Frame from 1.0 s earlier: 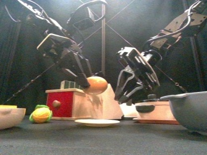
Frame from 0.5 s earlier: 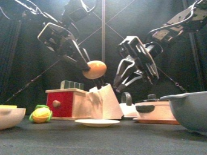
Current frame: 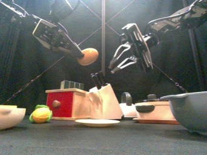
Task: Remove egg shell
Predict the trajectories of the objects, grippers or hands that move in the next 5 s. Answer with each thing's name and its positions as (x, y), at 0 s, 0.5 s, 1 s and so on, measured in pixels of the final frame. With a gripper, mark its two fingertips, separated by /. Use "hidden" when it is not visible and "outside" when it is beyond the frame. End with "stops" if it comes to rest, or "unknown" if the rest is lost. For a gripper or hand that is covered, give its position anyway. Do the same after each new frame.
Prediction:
brown toy egg: (88, 57) (86, 61) (88, 57) (92, 53) (94, 55) (93, 56) (94, 56) (95, 55) (98, 53) (97, 51) (98, 51)
left gripper: (82, 57)/(85, 59) (81, 61)/(83, 62) (83, 57)/(85, 59) (88, 53)/(88, 55) (90, 54)/(90, 57) (90, 55)/(89, 58) (90, 55)/(90, 58) (90, 55)/(90, 58) (88, 63)/(89, 64) (89, 62)/(90, 64) (89, 50)/(90, 54)
right gripper: (109, 68)/(112, 72) (105, 48)/(105, 55) (98, 45)/(101, 59) (90, 45)/(95, 60) (88, 47)/(94, 63) (88, 48)/(94, 63) (89, 48)/(95, 63) (90, 48)/(96, 63) (93, 45)/(99, 61) (93, 44)/(99, 59) (93, 43)/(99, 59)

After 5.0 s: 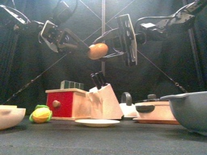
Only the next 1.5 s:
left gripper: (89, 50)/(90, 54) (93, 50)/(93, 54) (94, 51)/(94, 54) (93, 52)/(93, 55)

